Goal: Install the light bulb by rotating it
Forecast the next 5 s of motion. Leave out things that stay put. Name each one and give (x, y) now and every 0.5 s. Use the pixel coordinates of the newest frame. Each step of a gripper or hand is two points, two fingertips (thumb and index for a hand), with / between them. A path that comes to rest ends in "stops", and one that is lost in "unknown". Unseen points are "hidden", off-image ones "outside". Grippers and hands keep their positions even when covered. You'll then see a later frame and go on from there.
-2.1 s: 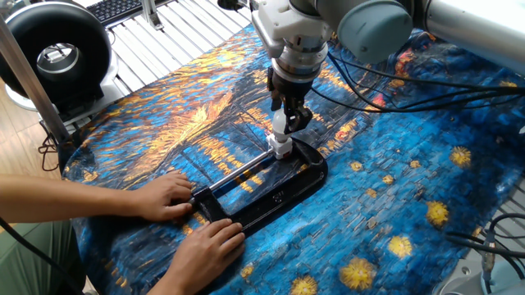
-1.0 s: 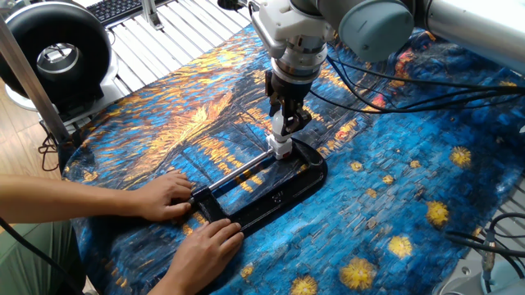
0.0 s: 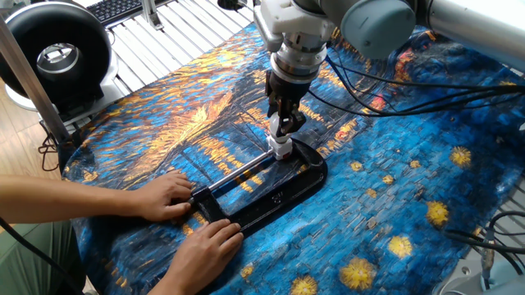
gripper: (278, 134)/(273, 123) (276, 131)/(274, 120) (275, 127)/(276, 119) (273, 127)/(276, 120) (269, 128)/(277, 118) (276, 134)/(287, 113) (289, 136)/(292, 111) (289, 137)/(280, 111) (287, 134)/(271, 109) stops

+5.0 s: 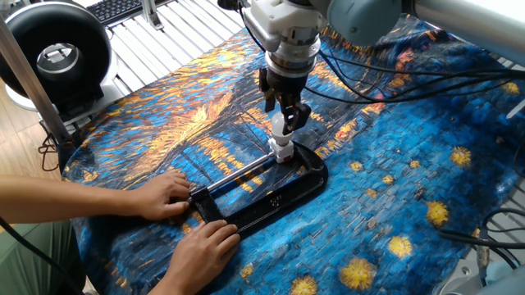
gripper: (286, 132)/(270, 112) (282, 133)/(271, 118) (278, 133)/(272, 122) (276, 134)/(273, 122) (276, 131)/(275, 120) (287, 137)/(284, 111) (296, 139)/(286, 114) (298, 135)/(281, 111) (294, 133)/(277, 111) (290, 135)/(274, 114) (285, 132)/(272, 117)

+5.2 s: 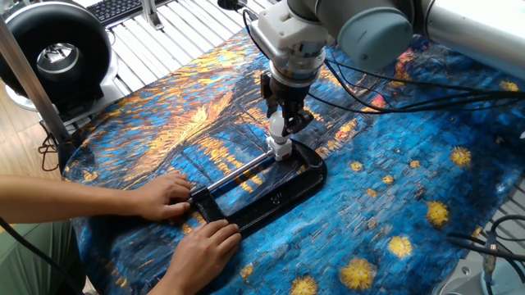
gripper: (282, 133)/(272, 119) (282, 132)/(276, 124) (281, 135)/(277, 127) (277, 135)/(276, 128) (276, 130)/(277, 125) (272, 131)/(274, 127) (267, 134)/(271, 131) (265, 138)/(277, 127) (272, 143)/(286, 124) (278, 138)/(290, 119) (278, 127)/(288, 108)

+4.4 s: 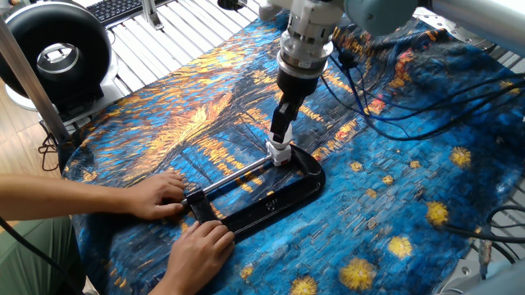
hand on the right: (198, 221)/(221, 221) (200, 222)/(224, 222) (202, 221)/(225, 222) (221, 185)/(244, 179) (228, 180)/(251, 171) (212, 220)/(234, 217) (206, 229)/(230, 225) stops
gripper: (277, 140)/(289, 121) (279, 128)/(289, 109) (287, 129)/(285, 105) (291, 126)/(274, 103) (287, 126)/(267, 104) (285, 126)/(264, 104) (288, 128)/(267, 106) (288, 130)/(267, 108) (285, 133)/(266, 113) (286, 136)/(268, 117) (288, 138)/(271, 119)

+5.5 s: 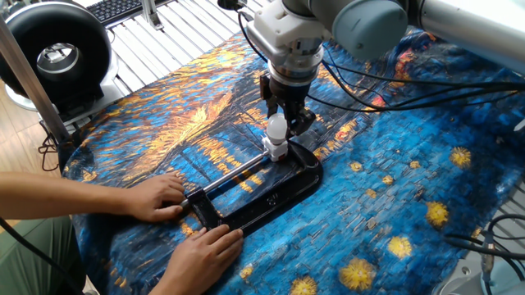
gripper: (289, 137)/(273, 119) (288, 135)/(275, 119) (285, 133)/(277, 124) (282, 133)/(278, 128) (280, 133)/(279, 131) (276, 134)/(276, 133) (272, 136)/(273, 135) (272, 137)/(274, 135) (272, 138)/(279, 131) (276, 142)/(289, 128) (276, 143)/(290, 124)

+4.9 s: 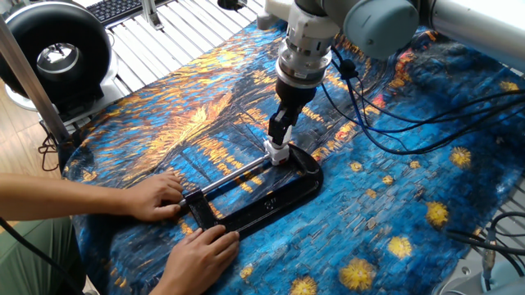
gripper: (276, 143)/(290, 125) (279, 143)/(291, 122) (285, 141)/(285, 119) (288, 130)/(274, 109) (282, 129)/(263, 108) (283, 132)/(264, 112) (283, 130)/(265, 110) stops

